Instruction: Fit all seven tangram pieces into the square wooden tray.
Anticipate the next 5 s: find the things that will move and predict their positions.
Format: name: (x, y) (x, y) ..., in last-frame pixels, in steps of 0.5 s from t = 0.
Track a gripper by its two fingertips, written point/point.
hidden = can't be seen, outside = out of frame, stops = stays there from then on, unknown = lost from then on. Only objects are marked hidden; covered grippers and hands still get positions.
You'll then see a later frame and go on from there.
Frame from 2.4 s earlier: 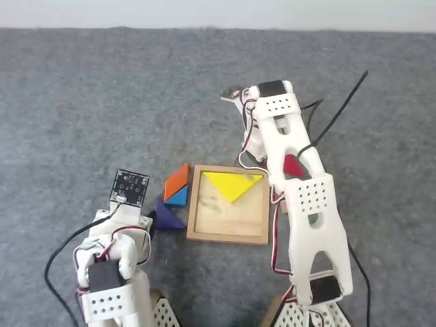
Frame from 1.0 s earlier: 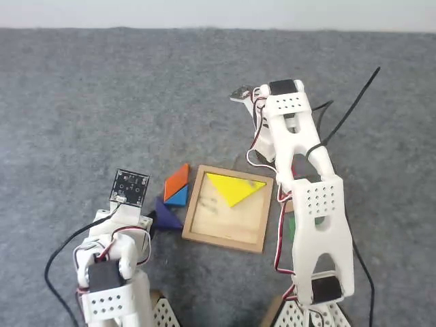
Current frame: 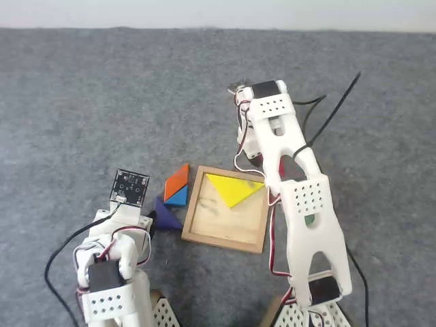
right gripper: (255, 165)/(279, 151) (250, 163)/(276, 151) (244, 157)/(272, 147) (240, 150)/(269, 144) (245, 153)/(273, 149) (245, 153)/(273, 149) (246, 154)/(273, 149) (246, 155)/(274, 149) (251, 164)/(275, 151) (256, 167)/(275, 152) (261, 168)/(275, 152)

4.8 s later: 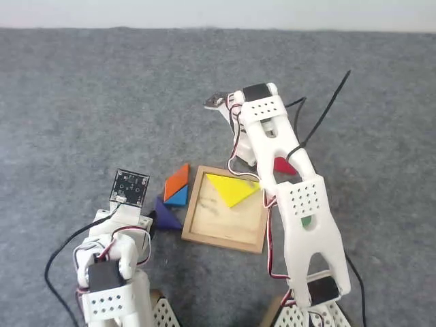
right gripper: (260, 168)/(275, 152) (260, 165)/(275, 150) (259, 162)/(276, 148) (254, 172)/(269, 157) (246, 191)/(256, 175) (238, 210)/(243, 193) (230, 216)/(234, 199) (221, 213)/(228, 198) (212, 210)/(223, 196) (213, 210)/(224, 197) (217, 210)/(227, 198)

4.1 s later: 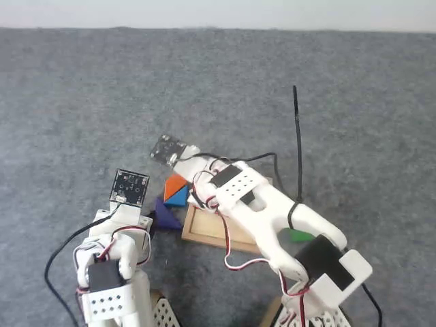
right gripper: (210, 210)/(221, 196) (214, 210)/(225, 197) (218, 210)/(228, 198) (222, 211)/(231, 200) (244, 200)/(252, 192) (265, 189)/(273, 184) (271, 186)/(279, 183) (262, 177)/(269, 173) (259, 172)/(266, 167) stops

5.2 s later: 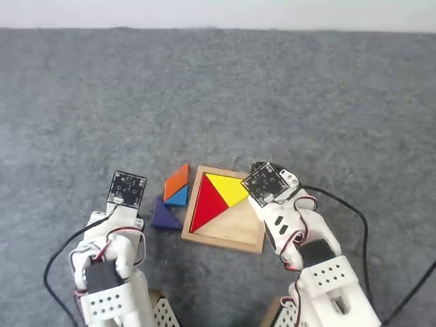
left gripper: (130, 214)/(137, 215) (130, 214)/(137, 215) (130, 214)/(137, 215) (129, 213)/(136, 215) (127, 208)/(134, 209) (130, 194)/(137, 195) (138, 195)/(144, 196) (137, 197)/(143, 199) (136, 195)/(147, 199) (141, 191)/(161, 198) (154, 182)/(180, 193)
right gripper: (259, 172)/(266, 167) (261, 178)/(267, 173) (262, 184)/(269, 179) (272, 195)/(279, 189) (279, 204)/(286, 198) (279, 204)/(286, 198) (282, 199)/(289, 193) (289, 202)/(295, 195) (290, 204)/(296, 197) (291, 205)/(297, 198) (295, 205)/(302, 198)

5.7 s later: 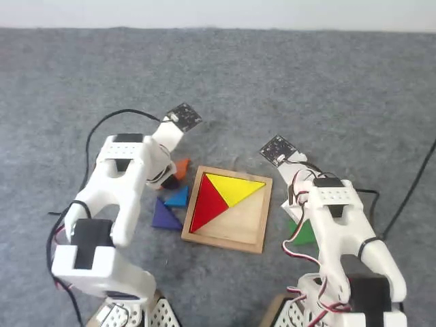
orange parallelogram: (174, 175) (173, 174) (173, 174) (173, 173) (173, 172) (172, 166) (171, 164) hidden hidden hidden (246, 195)
left gripper: (159, 170)/(177, 186) (163, 169)/(176, 184) (165, 168)/(176, 183) (165, 166)/(178, 184) (166, 165)/(181, 189) (167, 158)/(181, 181) (167, 156)/(174, 171) (192, 171)/(200, 185) (230, 187)/(240, 200) (240, 185)/(250, 198) (242, 188)/(252, 201)
right gripper: (296, 206)/(303, 200) (296, 206)/(303, 200) (296, 206)/(303, 200) (296, 206)/(303, 200) (296, 206)/(303, 200) (296, 206)/(303, 200) (296, 206)/(303, 200) (297, 206)/(304, 200) (301, 205)/(308, 199) (314, 198)/(322, 195) (331, 191)/(339, 189)

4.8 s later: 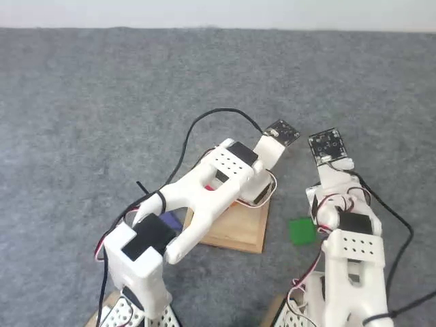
orange parallelogram: (246, 194) (246, 196) (247, 211) (251, 213) (251, 212) (251, 212) (252, 209) (252, 203) (252, 201) hidden hidden
left gripper: (242, 187)/(252, 200) (242, 189)/(253, 203) (242, 202)/(258, 219) (241, 203)/(264, 229) (144, 176)/(187, 168) (138, 202)/(154, 202) (136, 213)/(142, 216) stops
right gripper: (323, 193)/(330, 190) (343, 187)/(351, 187) (343, 188)/(351, 188) (343, 188)/(351, 188) (318, 191)/(326, 189) (267, 208)/(273, 203) (248, 213)/(254, 208) (252, 211)/(257, 205) (253, 205)/(258, 199) (234, 210)/(238, 203) (230, 209)/(234, 202)

